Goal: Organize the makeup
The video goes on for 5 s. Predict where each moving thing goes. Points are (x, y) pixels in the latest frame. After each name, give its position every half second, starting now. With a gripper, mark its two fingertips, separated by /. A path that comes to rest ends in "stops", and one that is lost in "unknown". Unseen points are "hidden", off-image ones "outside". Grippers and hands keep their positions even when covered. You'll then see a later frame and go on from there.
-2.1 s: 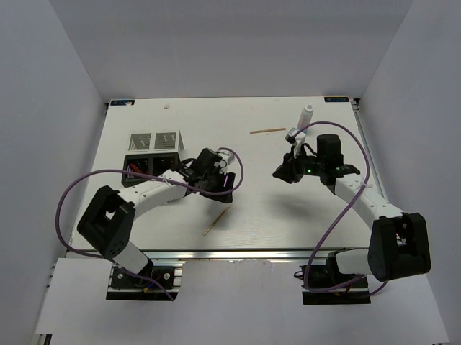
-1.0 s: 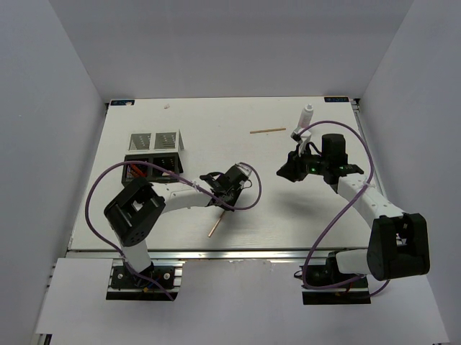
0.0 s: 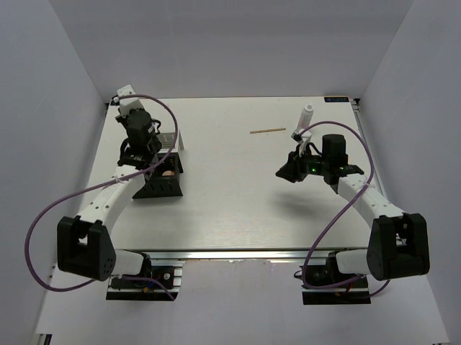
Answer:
robot's left gripper: (129, 111)/(129, 111) (122, 120)/(122, 120) (120, 109)/(120, 109) (124, 114)/(126, 113) (121, 109)/(140, 101) (159, 135)/(178, 128) (161, 141)/(178, 134) (162, 145)/(180, 138) (166, 146)/(182, 139) stops
robot's right gripper: (276, 173)/(280, 169) (274, 174)/(279, 169) (272, 169)/(277, 164) (270, 167)/(277, 160) (262, 134)/(269, 125) (261, 127)/(268, 117) (269, 122)/(269, 122) (272, 137)/(272, 137) (270, 136)/(276, 132) (257, 141)/(263, 138) (257, 144)/(262, 140)

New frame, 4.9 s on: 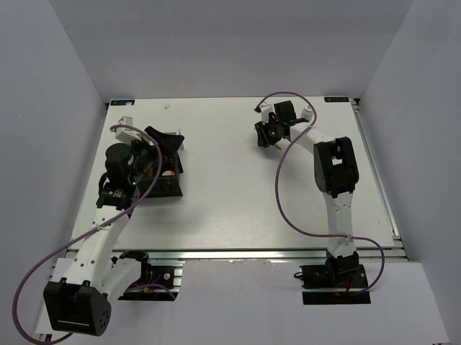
thin tan makeup pencil: (267, 139) (267, 139) (267, 139) (267, 139) (263, 140) (255, 140) (248, 143) (244, 142) (165, 128) hidden hidden
robot's left gripper: (168, 145)/(182, 136) (168, 149)/(182, 140) (170, 149)/(183, 140) (198, 152)/(211, 143) (223, 139)/(232, 128) (233, 132)/(241, 124) (241, 128)/(243, 125) (240, 126)/(240, 126) (156, 109)/(156, 108) (115, 121)/(116, 120) (122, 120)/(122, 120)
robot's right gripper: (258, 144)/(264, 141) (260, 139)/(269, 134) (265, 141)/(270, 138) (269, 140)/(269, 140) (261, 133)/(261, 133) (255, 139)/(255, 139) (246, 140)/(246, 140) (243, 139)/(248, 138) (257, 139)/(257, 139) (258, 144)/(259, 144) (259, 146)/(261, 144)

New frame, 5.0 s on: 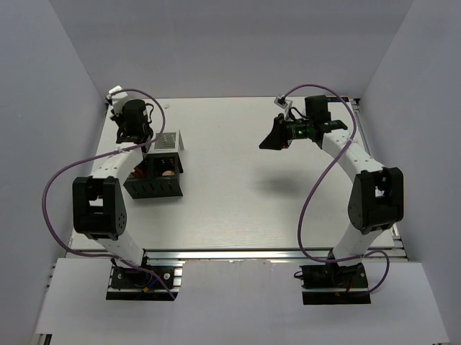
white bottle with blue base: (305, 119) (305, 119) (305, 119) (305, 119) (304, 119) (302, 120) (268, 126) (193, 126) (170, 132) (169, 139) (163, 142)
robot's left gripper: (122, 120)/(122, 120) (118, 132)/(135, 121) (129, 125)/(145, 116) (139, 145)/(156, 135) (139, 149)/(156, 138) (139, 151)/(156, 140) (139, 150)/(155, 139) (131, 149)/(149, 138) (125, 159)/(144, 147) (124, 161)/(143, 149) (128, 156)/(147, 144)
robot's right gripper: (259, 146)/(261, 144) (268, 132)/(279, 125) (301, 105)/(323, 104) (304, 112)/(324, 113) (302, 111)/(316, 111) (301, 111)/(311, 111) (274, 112)/(282, 110) (195, 117)/(200, 111) (169, 125)/(175, 118) (166, 130)/(176, 119) (174, 126)/(186, 112)

